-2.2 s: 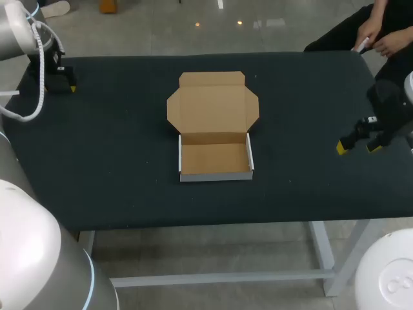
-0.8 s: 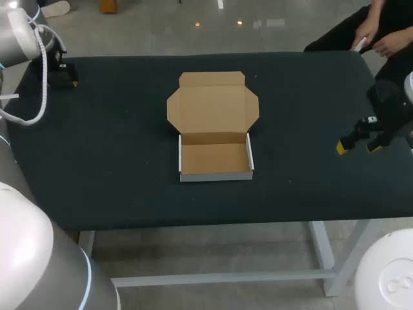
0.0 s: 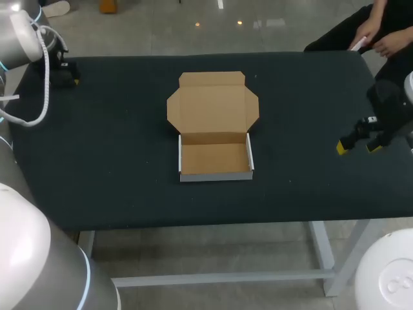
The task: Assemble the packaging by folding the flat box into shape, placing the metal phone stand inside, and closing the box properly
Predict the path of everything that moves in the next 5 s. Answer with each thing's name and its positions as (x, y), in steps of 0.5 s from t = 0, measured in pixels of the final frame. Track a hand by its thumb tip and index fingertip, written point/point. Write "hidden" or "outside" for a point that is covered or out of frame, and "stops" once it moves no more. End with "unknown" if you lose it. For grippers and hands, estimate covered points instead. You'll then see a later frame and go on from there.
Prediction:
robot's left gripper: (62, 79) (63, 78) (64, 76) (63, 75) (63, 75) (63, 76) (63, 75) (63, 75) (63, 75) (60, 74) (58, 72)

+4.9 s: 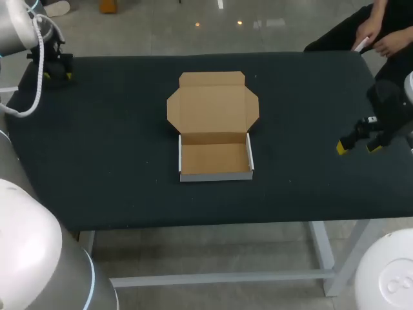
dark metal phone stand: (57, 75) (59, 75) (63, 77) (65, 84) (65, 88) (72, 91) (80, 95) (86, 98) (93, 101) (98, 106) (98, 107)
robot's left gripper: (58, 73) (60, 72) (64, 77) (66, 83) (64, 85) (72, 88) (80, 94) (85, 94) (88, 98) (89, 106) (89, 108)
robot's right gripper: (359, 148) (349, 144) (347, 146) (348, 151) (348, 147) (347, 146) (339, 147) (334, 148) (334, 148) (331, 148) (323, 149)

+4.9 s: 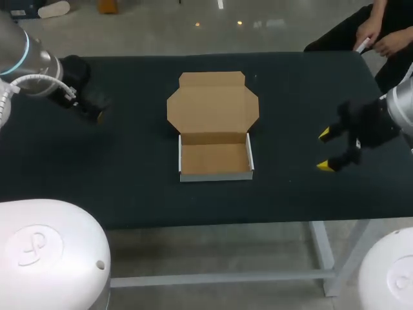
dark metal phone stand: (97, 108) (101, 106) (114, 110) (127, 114) (137, 117) (140, 117) (156, 121) (176, 127) (194, 133) (211, 140) (219, 148)
robot's left gripper: (88, 108) (92, 106) (103, 109) (115, 112) (134, 116) (135, 115) (146, 119) (167, 126) (187, 131) (205, 139) (214, 147)

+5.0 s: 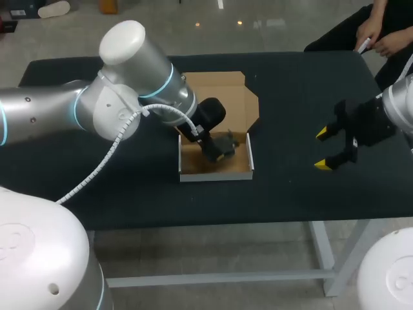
dark metal phone stand: (219, 148) (218, 154) stops
robot's left gripper: (214, 147) (214, 151) (212, 153) (212, 152) (212, 151) (214, 144) (214, 142) (215, 141) (217, 142) (221, 150) (219, 157)

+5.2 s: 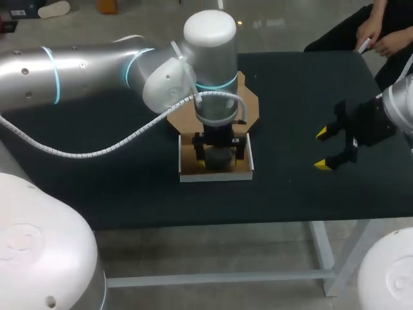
cardboard mailer box: (214, 126) (214, 126) (214, 130) (214, 133) (214, 135) (213, 137) stops
dark metal phone stand: (217, 157) (217, 157) (217, 161) (217, 164) (217, 166) (217, 168) stops
hand on the left: (369, 46)/(356, 50) (369, 46)/(356, 50) (369, 46)/(356, 50) (369, 46)/(355, 50) (366, 45)/(352, 48) (363, 44)/(349, 47) (362, 44)/(347, 47) (362, 45)/(348, 49) (364, 45)/(349, 49) stops
robot's left gripper: (220, 160) (222, 169) (223, 174) (223, 182) (223, 188) (223, 179) (218, 163) (203, 147) (183, 134) (165, 120) (158, 117)

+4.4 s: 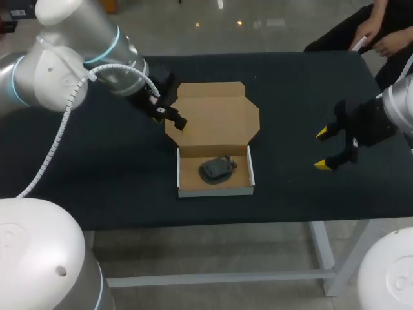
robot's left gripper: (170, 122) (157, 117) (156, 116) (154, 113) (157, 113) (168, 113) (174, 115) (180, 117) (182, 121) stops
robot's right gripper: (322, 149) (322, 149) (319, 144) (312, 127) (305, 109) (298, 100) (293, 96) (289, 92) (286, 89) stops

